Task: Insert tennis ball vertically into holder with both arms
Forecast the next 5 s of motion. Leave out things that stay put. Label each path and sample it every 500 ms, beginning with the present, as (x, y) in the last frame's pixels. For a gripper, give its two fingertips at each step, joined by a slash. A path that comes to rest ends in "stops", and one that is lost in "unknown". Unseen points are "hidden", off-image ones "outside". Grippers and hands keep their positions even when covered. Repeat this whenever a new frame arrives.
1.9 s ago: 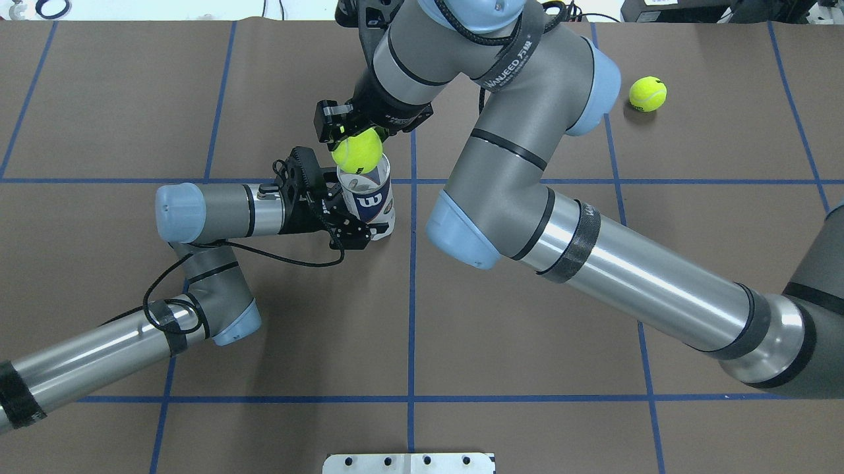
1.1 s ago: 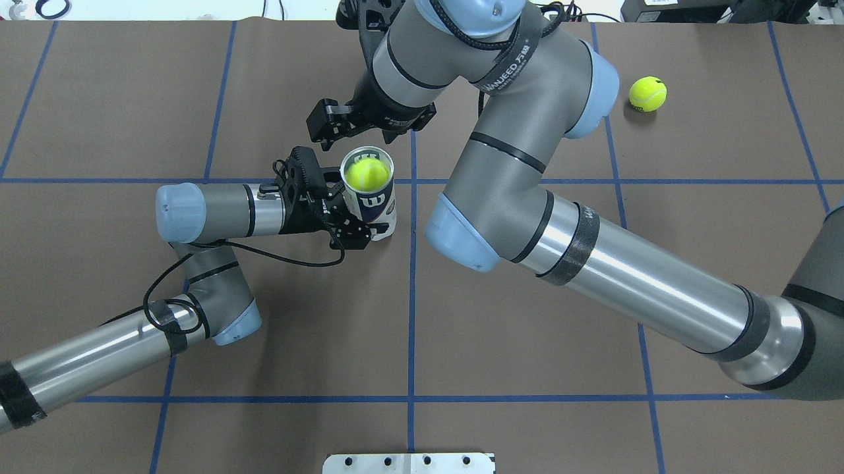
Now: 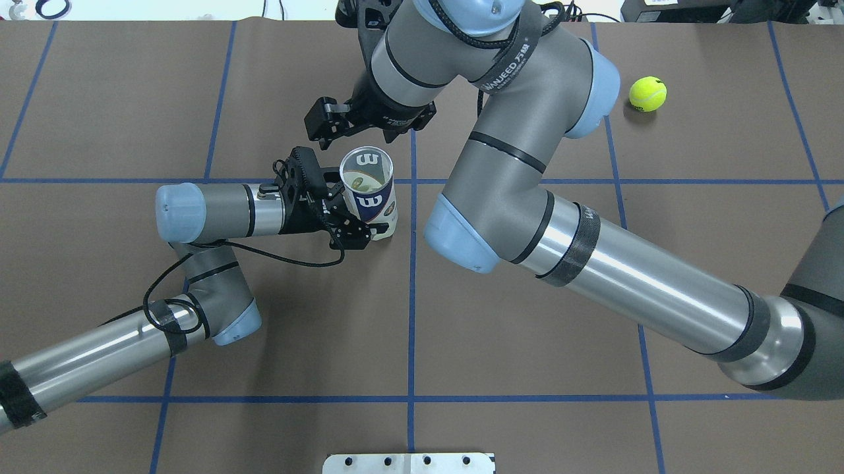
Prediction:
yellow tennis ball: (648, 93) (648, 93) (648, 93) (648, 93) (648, 93) (648, 93) (648, 93) (648, 93) (648, 93) (647, 92) (643, 73)
robot's right gripper: (324, 144)/(383, 137) (332, 135)/(393, 129) (401, 95)/(459, 92) (544, 36)/(598, 32) (618, 40)/(667, 35) (642, 58)/(689, 49) (632, 83)/(677, 73) (634, 94)/(678, 84) (633, 101)/(677, 90) (630, 101)/(671, 90) (629, 83)/(659, 76)

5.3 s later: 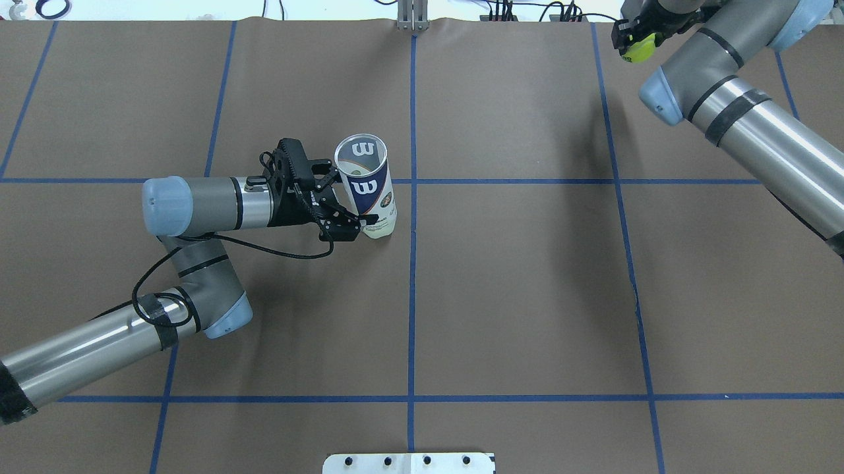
yellow tennis ball: (638, 45) (586, 12) (519, 33) (451, 62) (412, 80) (393, 102) (375, 131) (367, 144) (365, 146) (369, 186) (367, 187)
robot's right gripper: (622, 53)/(653, 45) (577, 13)/(610, 8) (501, 35)/(536, 33) (426, 65)/(464, 64) (389, 81)/(429, 80) (374, 98)/(415, 97) (353, 137)/(393, 133) (345, 150)/(385, 145) (343, 150)/(386, 145) (334, 148)/(394, 143) (330, 147)/(393, 142)

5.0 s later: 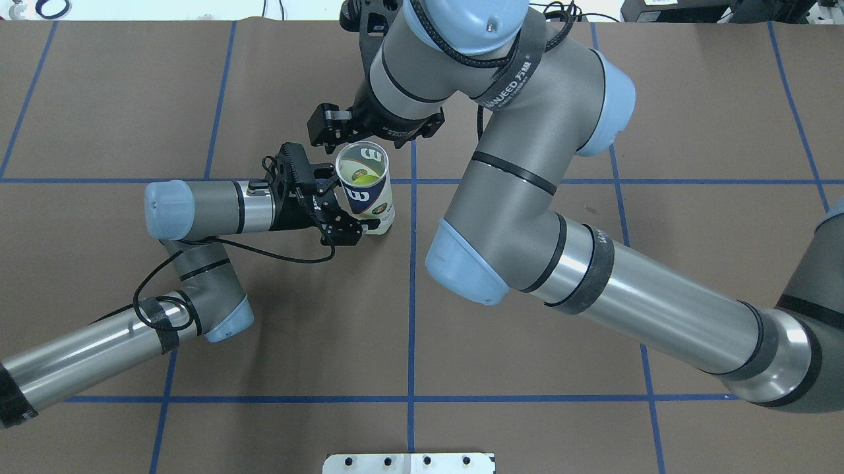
robot's left gripper: (362, 183)/(379, 222) (348, 185)/(364, 225) (321, 179)/(336, 220) (261, 140)/(277, 180) (187, 50)/(215, 85) (120, 15)/(163, 40) (78, 40)/(123, 61) outside/(36, 67) outside outside outside
robot's right gripper: (330, 147)/(393, 142) (334, 147)/(397, 142) (349, 136)/(410, 132) (396, 103)/(456, 103) (525, 60)/(580, 63) (650, 49)/(702, 51) (725, 55)/(776, 58) (798, 87)/outside (843, 130)/outside outside outside

